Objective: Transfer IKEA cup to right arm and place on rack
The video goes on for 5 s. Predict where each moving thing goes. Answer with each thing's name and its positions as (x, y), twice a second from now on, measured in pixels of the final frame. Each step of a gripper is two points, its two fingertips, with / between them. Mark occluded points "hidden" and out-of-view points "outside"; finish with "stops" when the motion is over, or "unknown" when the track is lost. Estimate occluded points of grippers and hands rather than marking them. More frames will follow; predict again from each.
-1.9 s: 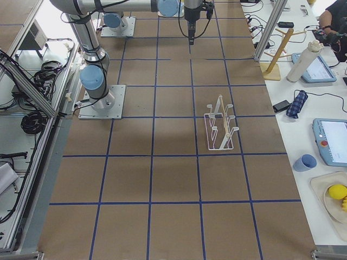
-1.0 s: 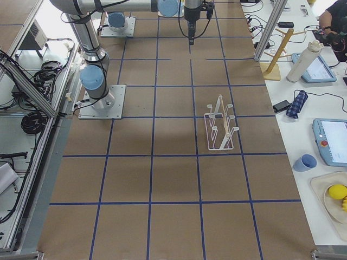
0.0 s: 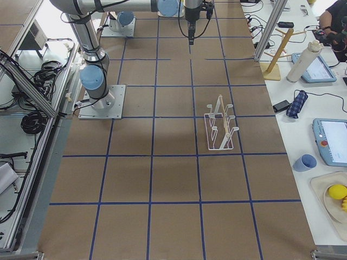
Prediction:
black robot gripper: (191, 45)/(191, 42) (191, 45)/(191, 42) (191, 45)/(191, 42) (191, 45)/(191, 42) (191, 45)/(191, 42) (191, 45)/(191, 42) (192, 45)/(192, 42) (192, 44)/(193, 42) (193, 44)/(195, 42) (191, 39)/(193, 36) (188, 30)/(191, 27)

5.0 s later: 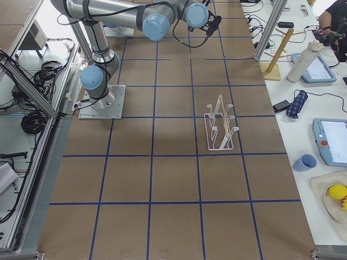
black robot gripper: (189, 30)/(191, 28) (182, 20)/(184, 17) (175, 10)/(177, 7) (175, 8)/(177, 6) (175, 7)/(178, 4) (176, 5)/(178, 3) (176, 5)/(178, 3) (177, 5)/(179, 3) (180, 17)/(182, 14) (186, 39)/(187, 36) (191, 60)/(192, 57)

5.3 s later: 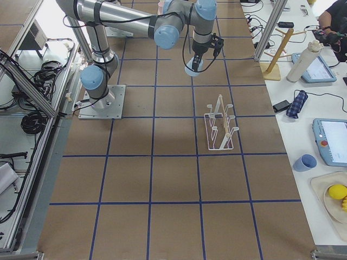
light blue cup: (194, 67) (200, 82) (206, 96) (208, 99) (210, 103) (208, 107) (207, 110) stops
black robot gripper: (194, 71)/(195, 68) (202, 85)/(203, 82) (210, 98)/(210, 96) (212, 102)/(212, 99) (214, 106)/(214, 103) (214, 97)/(214, 94) (210, 83)/(210, 79) (196, 50)/(197, 47) (190, 39)/(190, 36) stops

